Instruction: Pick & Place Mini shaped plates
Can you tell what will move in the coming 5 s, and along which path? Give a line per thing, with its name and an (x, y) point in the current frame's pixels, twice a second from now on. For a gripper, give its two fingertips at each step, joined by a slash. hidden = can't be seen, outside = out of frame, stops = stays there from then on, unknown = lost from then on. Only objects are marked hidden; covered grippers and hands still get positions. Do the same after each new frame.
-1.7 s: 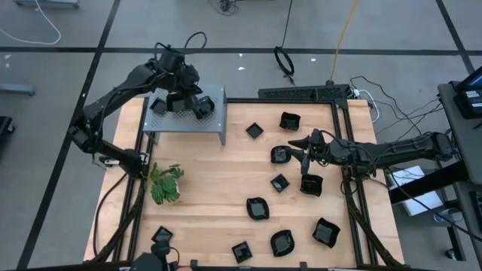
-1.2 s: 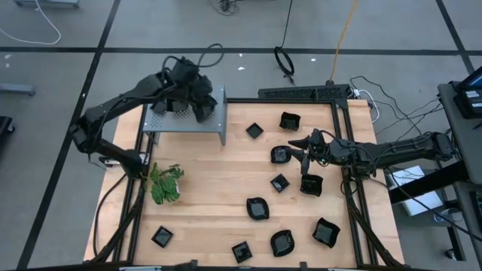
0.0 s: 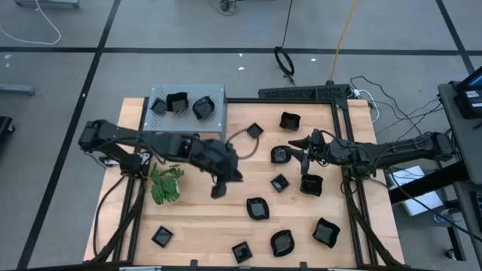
black leaf-shaped mini plate: (258, 209) (258, 209) (258, 209) (258, 209) (258, 199) (260, 183) (247, 146) (216, 109) (203, 104) stops
robot's left gripper: (243, 179)/(243, 182) (250, 191)/(246, 199) (250, 203)/(243, 207) (251, 206)/(244, 210) (252, 202)/(247, 206) (252, 201)/(252, 202) (244, 152)/(244, 152) (210, 118)/(210, 118) (201, 110)/(202, 111) (201, 114)/(202, 114) (199, 110)/(200, 111)
robot's right gripper: (286, 146)/(288, 141) (286, 149)/(289, 143) (291, 158)/(293, 153) (297, 148)/(301, 144) (301, 134)/(303, 132) stops

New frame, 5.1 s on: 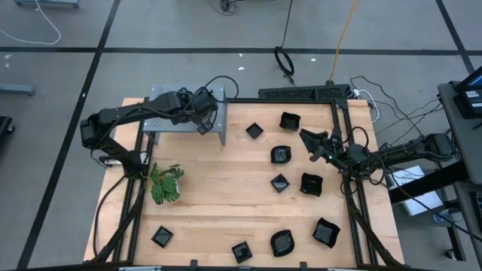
robot's left gripper: (199, 109)/(200, 111) (201, 106)/(206, 112) (217, 124)/(221, 129) (198, 188)/(202, 194) (165, 221)/(172, 226) (157, 232)/(163, 237) (165, 238)/(168, 242) (165, 234)/(172, 239) (167, 234)/(172, 237) (170, 243)/(170, 243) (197, 250)/(197, 250)

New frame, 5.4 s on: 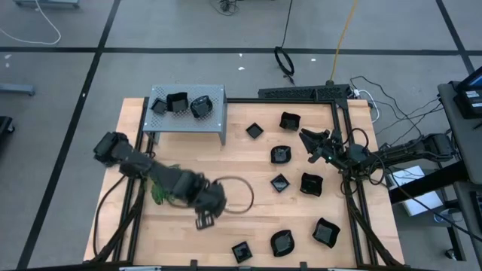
robot's left gripper: (206, 205)/(206, 205) (201, 154)/(201, 154) (180, 108)/(180, 109) (162, 93)/(162, 93) (154, 101)/(155, 102) (163, 100)/(163, 100) (164, 100)/(165, 100) (170, 102)/(171, 102) (165, 102)/(166, 102) (160, 102)/(161, 103) (161, 103)/(162, 103)

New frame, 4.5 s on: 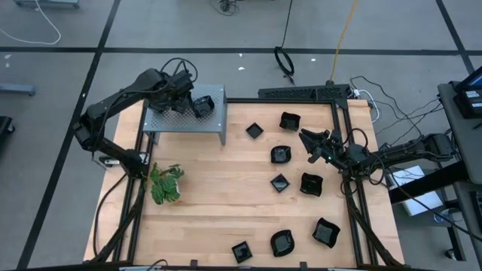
robot's left gripper: (160, 102)/(161, 103) (161, 103)/(162, 103) (160, 105)/(161, 105) (159, 104)/(163, 105) (162, 98)/(173, 102) (187, 97)/(197, 103) (213, 102)/(220, 111) (234, 101)/(241, 110) (241, 110)/(247, 120) (244, 115)/(249, 125) (244, 117)/(249, 127)

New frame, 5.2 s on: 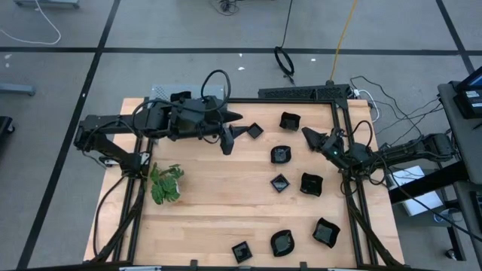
black leaf-shaped mini plate: (281, 154) (281, 154) (281, 154) (281, 154) (281, 154) (281, 154) (267, 157) (242, 165) (239, 167) stops
robot's left gripper: (244, 117)/(249, 127) (244, 116)/(249, 127) (244, 115)/(249, 126) (244, 115)/(249, 126) (243, 116)/(249, 127) (243, 117)/(248, 127) (242, 117)/(248, 128) (242, 119)/(248, 130) (239, 127)/(244, 138) (226, 136)/(229, 149) (220, 153)/(217, 164)
robot's right gripper: (306, 129)/(304, 130) (305, 129)/(304, 130) (288, 141)/(291, 136) (284, 160)/(286, 152) (284, 167)/(283, 159) (280, 162)/(279, 160) (272, 165)/(272, 165) (241, 172)/(241, 172) (236, 176)/(236, 172) (252, 165)/(252, 158) (282, 147)/(284, 140)

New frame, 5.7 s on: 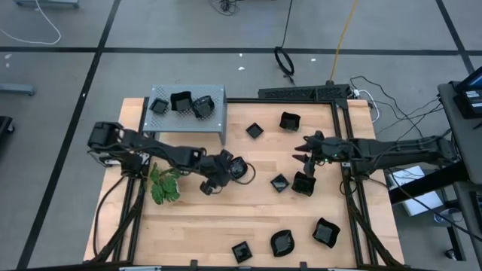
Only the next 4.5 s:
black leaf-shaped mini plate: (236, 168) (236, 168) (238, 167) (250, 141) (232, 117) (209, 100) (204, 104) stops
robot's left gripper: (232, 172)/(226, 181) (233, 168)/(227, 175) (232, 173)/(232, 173) (250, 152)/(250, 152) (219, 110)/(219, 111) (203, 107)/(203, 107) (197, 105)/(196, 106) (195, 104)/(194, 105) (199, 104)/(195, 107) (196, 100)/(192, 103)
robot's right gripper: (292, 154)/(294, 149) (292, 153)/(294, 148) (292, 153)/(294, 148) (292, 153)/(294, 147) (292, 152)/(294, 147) (292, 150)/(295, 144) (293, 148)/(296, 143) stops

